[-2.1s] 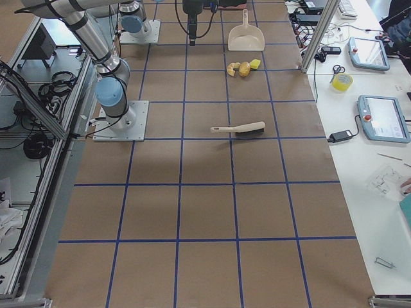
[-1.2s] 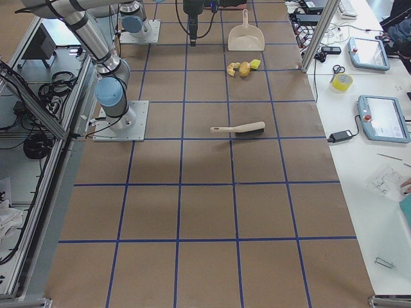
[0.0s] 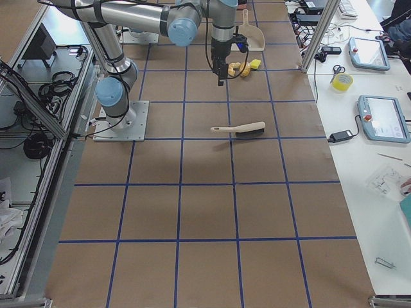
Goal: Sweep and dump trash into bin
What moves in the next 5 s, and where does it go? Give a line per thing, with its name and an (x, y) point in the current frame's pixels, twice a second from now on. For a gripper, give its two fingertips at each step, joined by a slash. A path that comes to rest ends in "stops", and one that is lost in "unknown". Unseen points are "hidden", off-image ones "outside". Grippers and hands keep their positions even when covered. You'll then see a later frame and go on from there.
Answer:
beige hand brush with black bristles: (242, 129) (242, 129) (242, 129) (242, 129) (242, 129) (242, 129) (242, 129) (242, 126) (243, 124) (247, 110) (249, 98)
robot's left gripper: outside/(245, 5) (254, 1)/(245, 9) (253, 4)/(242, 9) (254, 9)/(241, 11) (250, 16)/(238, 15) (252, 16)/(241, 16) (252, 19)/(242, 18) (250, 20)/(243, 19) stops
robot's right gripper: (215, 72)/(219, 84) (219, 96)/(226, 110) (221, 112)/(228, 126) (221, 120)/(228, 134) (216, 122)/(223, 137) (216, 124)/(222, 137) (215, 126)/(220, 136) (217, 131)/(220, 135) (220, 129)/(222, 133) (227, 114)/(229, 118) (226, 97)/(226, 101)

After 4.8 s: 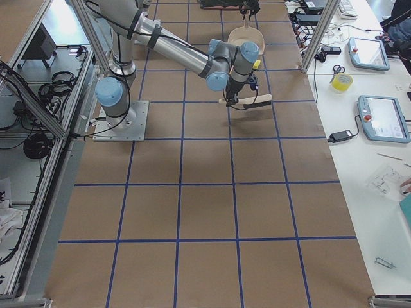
beige hand brush with black bristles: (250, 101) (248, 91) (246, 81) (243, 70) (244, 64) (244, 57) (243, 49) (240, 47) (237, 50) (235, 52) (226, 59)
orange-yellow potato-shaped piece: hidden hidden hidden (244, 65) (244, 58) (244, 50) (245, 43) stops
yellow sponge piece: (255, 64) (255, 64) (255, 64) (255, 64) (255, 59) (255, 54) (256, 47) stops
robot's right gripper: (227, 103)/(228, 108) (225, 85)/(225, 89) (223, 74)/(223, 78) (222, 68)/(222, 71) (225, 62)/(224, 66) (225, 54)/(225, 57) (222, 44)/(222, 47) (220, 38)/(220, 41) (217, 37)/(216, 40) (212, 43)/(210, 45) (204, 51)/(202, 54)

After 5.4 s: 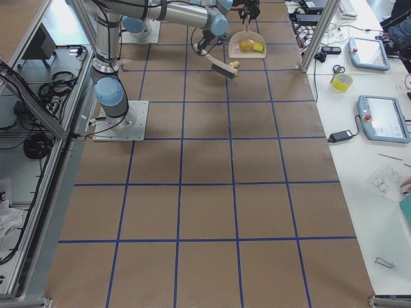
beige hand brush with black bristles: (219, 65) (228, 61) (236, 57) (239, 53) (241, 49) (242, 52) (244, 58) (247, 79) (251, 99) (252, 112) (252, 122)
beige dustpan: (247, 44) (247, 44) (247, 44) (247, 44) (247, 44) (248, 43) (248, 40) (249, 24) (249, 8) hidden hidden
curved golden bread piece: (232, 67) hidden hidden hidden (243, 46) (243, 46) (243, 43) (243, 27) (243, 12) hidden hidden
orange-yellow potato-shaped piece: (247, 45) (247, 45) (247, 45) (247, 43) (248, 41) (248, 40) (248, 36) (248, 21) (248, 5) hidden hidden
yellow sponge piece: (258, 47) (258, 47) (258, 47) (258, 47) (258, 47) (258, 46) (258, 42) (258, 26) (258, 10) hidden hidden
robot's left gripper: (249, 25)/(244, 25) (249, 25)/(244, 25) (249, 25)/(244, 25) (249, 26)/(244, 26) (249, 26)/(244, 25) (249, 26)/(244, 25) (249, 24)/(245, 24) (251, 17)/(246, 17) outside outside outside
robot's right gripper: (201, 52)/(199, 54) (206, 55)/(204, 57) (214, 49)/(213, 52) (219, 45)/(218, 48) (220, 40)/(219, 44) (218, 44)/(217, 47) (221, 48)/(220, 51) (222, 69)/(221, 73) (224, 95)/(224, 99) (228, 113)/(229, 117) (229, 123)/(229, 127)

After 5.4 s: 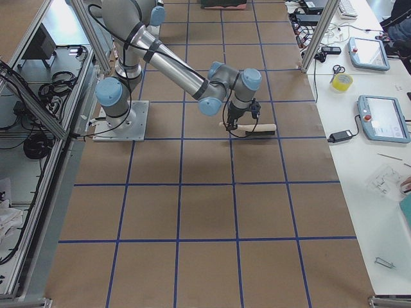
beige dustpan: hidden hidden hidden hidden hidden hidden hidden hidden hidden (256, 22) (252, 29)
robot's left gripper: outside outside outside outside outside outside outside outside outside (255, 8)/(251, 9) (250, 16)/(246, 16)
robot's right gripper: (228, 126)/(228, 131) (226, 127)/(227, 131) (227, 127)/(227, 132) (229, 117)/(229, 131) (220, 91)/(218, 106) (216, 63)/(218, 76) (214, 52)/(216, 65) stops

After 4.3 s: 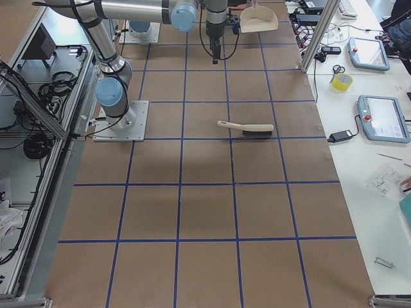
beige dustpan: (258, 18) (254, 26) (250, 33) (248, 36) stops
robot's left gripper: (256, 1)/(251, 1) (253, 14)/(248, 14) (249, 18)/(245, 17) (247, 20)/(243, 20) (248, 21)/(243, 20) (253, 17)/(241, 17) (253, 6)/(241, 8) outside/(237, 1) outside outside outside

